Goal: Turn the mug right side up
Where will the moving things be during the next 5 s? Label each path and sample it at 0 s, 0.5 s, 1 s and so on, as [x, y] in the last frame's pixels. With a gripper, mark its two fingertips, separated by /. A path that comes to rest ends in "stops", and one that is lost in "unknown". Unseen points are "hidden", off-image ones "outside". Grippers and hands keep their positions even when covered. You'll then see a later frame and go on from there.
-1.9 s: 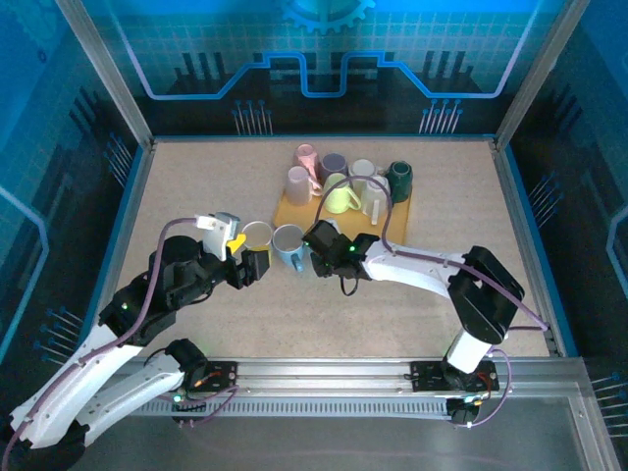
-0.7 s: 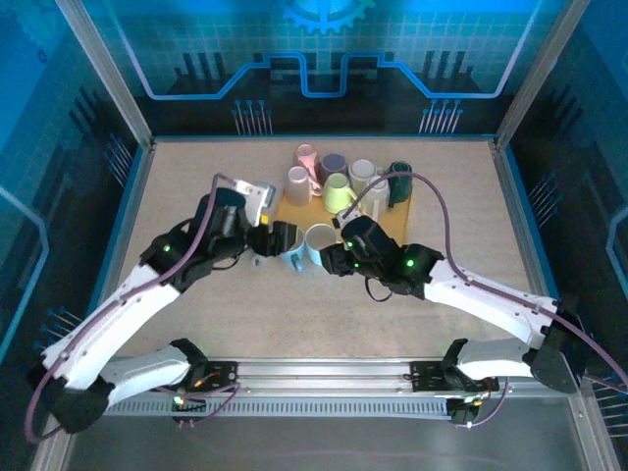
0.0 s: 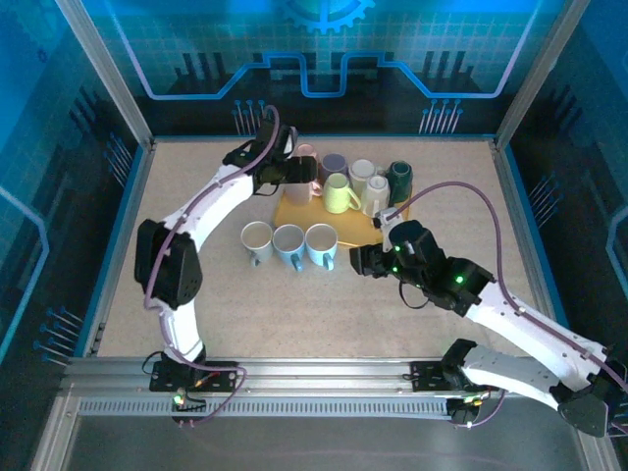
pale pink mug: [300, 185] [300, 185] [300, 185] [300, 187] [299, 192] [296, 199] [294, 198] [294, 193] [294, 188] [296, 183] [302, 178]
robot's left gripper: [283, 168]/[310, 167] [284, 167]/[310, 156] [284, 182]/[308, 169] [286, 187]/[307, 173] [285, 193]/[303, 182] [278, 195]/[301, 183] [280, 197]/[300, 185] [281, 197]/[300, 187] [278, 185]/[299, 176] [275, 165]/[296, 156] [283, 165]/[300, 161]
robot's right gripper: [354, 240]/[377, 239] [359, 241]/[381, 241] [361, 247]/[383, 247] [361, 250]/[383, 250] [361, 250]/[383, 250] [359, 251]/[380, 252] [357, 253]/[379, 253] [358, 254]/[379, 254] [359, 254]/[381, 254] [361, 229]/[381, 232] [348, 189]/[355, 205]

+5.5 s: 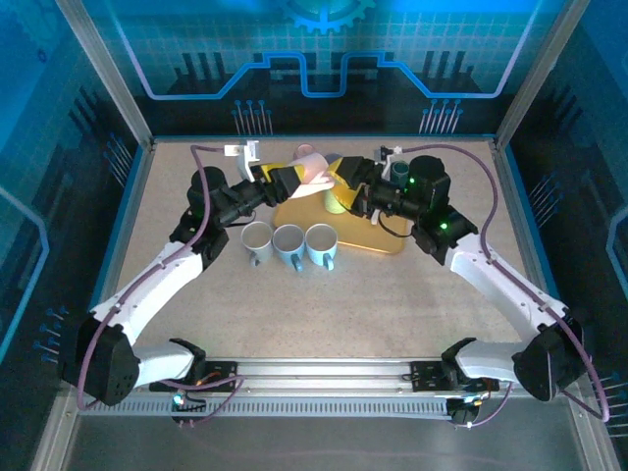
pale pink mug: [308, 173] [311, 176] [313, 180] [324, 195] [347, 225] [370, 255] [363, 251] [359, 249] stops
robot's left gripper: [287, 162]/[301, 163] [289, 160]/[300, 165] [289, 160]/[301, 171] [270, 173]/[291, 185] [241, 203]/[268, 210] [239, 213]/[267, 217] [245, 214]/[272, 221] stops
robot's right gripper: [333, 160]/[332, 182] [323, 166]/[321, 181] [320, 177]/[320, 183] [350, 197]/[351, 201] [386, 238]/[391, 238] [376, 264]/[381, 263] [368, 261]/[373, 260] [364, 260]/[369, 259] [360, 258]/[367, 256] [358, 257]/[369, 255] [354, 256]/[372, 253]

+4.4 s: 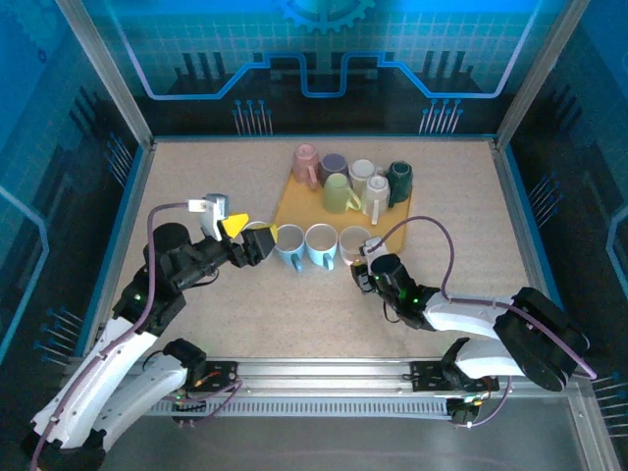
light green mug: [339, 194] [339, 194] [339, 194] [339, 194] [339, 194] [339, 194] [337, 195] [324, 201] stops
robot's left gripper: [247, 215]/[274, 223] [247, 215]/[274, 223] [252, 209]/[285, 210] [285, 186]/[322, 180] [310, 185]/[342, 172] [318, 184]/[348, 169] [319, 195]/[348, 182] [307, 203]/[337, 193] [305, 190]/[335, 179] stops
robot's right gripper: [357, 257]/[368, 255] [354, 256]/[370, 253] [359, 244]/[382, 239] [378, 219]/[402, 221] [395, 223]/[419, 228] [392, 230]/[416, 233] [393, 229]/[417, 232] [394, 232]/[418, 236] [389, 236]/[415, 239] stops

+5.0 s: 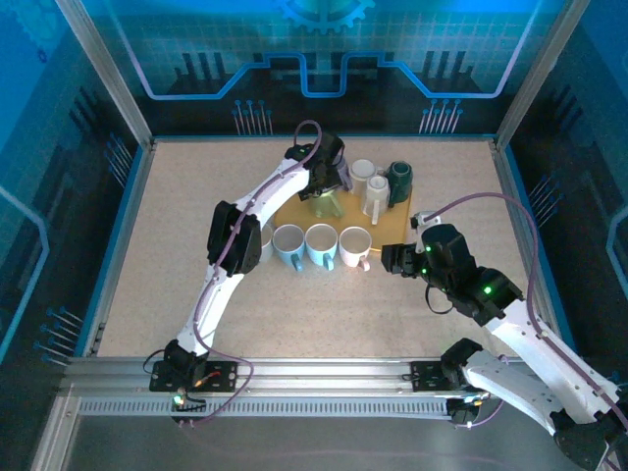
light green mug: [324, 200] [318, 187] [313, 163] [324, 153] [323, 155] [326, 163] [340, 183] [382, 214] [394, 246] [395, 258] [390, 255]
robot's left gripper: [309, 190]/[331, 181] [302, 181]/[326, 173] [291, 145]/[315, 134] [306, 133]/[314, 132] [305, 127]/[302, 134] [317, 140]/[313, 150] [317, 156]/[319, 173] [256, 194]/[277, 213] [250, 216]/[278, 231] [248, 221]/[277, 236] [249, 221]/[277, 236]
robot's right gripper: [389, 238]/[414, 242] [392, 237]/[416, 241] [389, 229]/[412, 233] [364, 194]/[373, 203] [353, 176]/[348, 186] [347, 179]/[343, 184] [351, 198]/[350, 198] [400, 231]/[403, 231] [409, 262]/[412, 262] [396, 267]/[399, 267] [394, 265]/[397, 265]

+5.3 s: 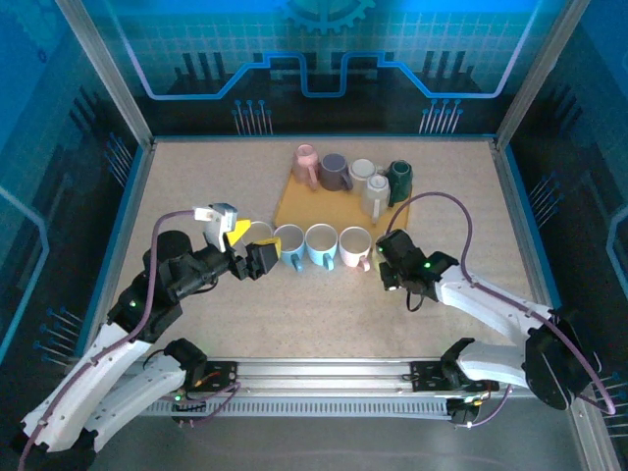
pink mug with lettering: [306, 165] [306, 165] [306, 165] [306, 165] [306, 165] [306, 165] [306, 165] [306, 165] [301, 164] [292, 163] [285, 167]
robot's left gripper: [249, 221]/[278, 236] [250, 221]/[279, 236] [253, 222]/[282, 236] [255, 216]/[290, 213] [278, 172]/[313, 160] [284, 155]/[316, 146] [287, 163]/[315, 150] [292, 160]/[313, 150] [289, 163]/[310, 153] [265, 143]/[288, 130] [263, 159]/[269, 146]
robot's right gripper: [393, 264]/[396, 264] [388, 260]/[399, 260] [385, 257]/[406, 258] [387, 234]/[408, 236] [382, 230]/[407, 233] [378, 223]/[407, 225] [377, 225]/[406, 226] [376, 228]/[404, 230] [378, 229]/[404, 231] [377, 225]/[402, 227] [344, 223]/[359, 226]

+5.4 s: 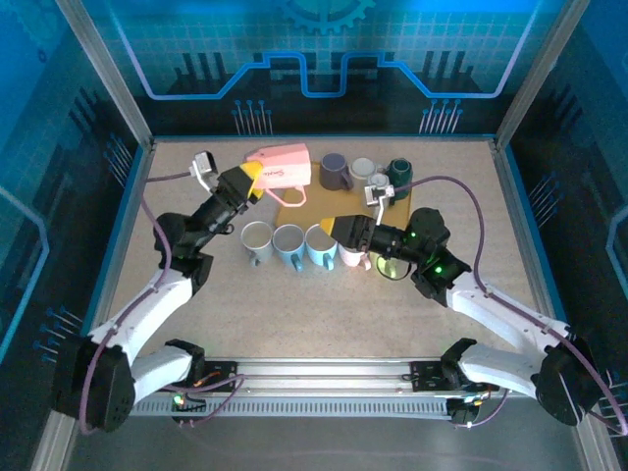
pink mug with lettering: [280, 170] [285, 187] [289, 199] [294, 210] [278, 269] [264, 294] [259, 287] stops
robot's left gripper: [265, 164]/[257, 160] [269, 176]/[261, 178] [278, 186]/[275, 191] [260, 206]/[264, 218] [205, 216]/[238, 219] [146, 234]/[186, 217] [139, 240]/[178, 218] [141, 240]/[179, 218] stops
robot's right gripper: [326, 213]/[328, 220] [311, 211]/[308, 216] [302, 214]/[300, 215] [308, 222]/[308, 223] [294, 283]/[298, 280] [273, 299]/[277, 295] [271, 289]/[275, 285] [269, 288]/[273, 284] [264, 293]/[275, 283] [260, 303]/[275, 289] [253, 308]/[269, 293]

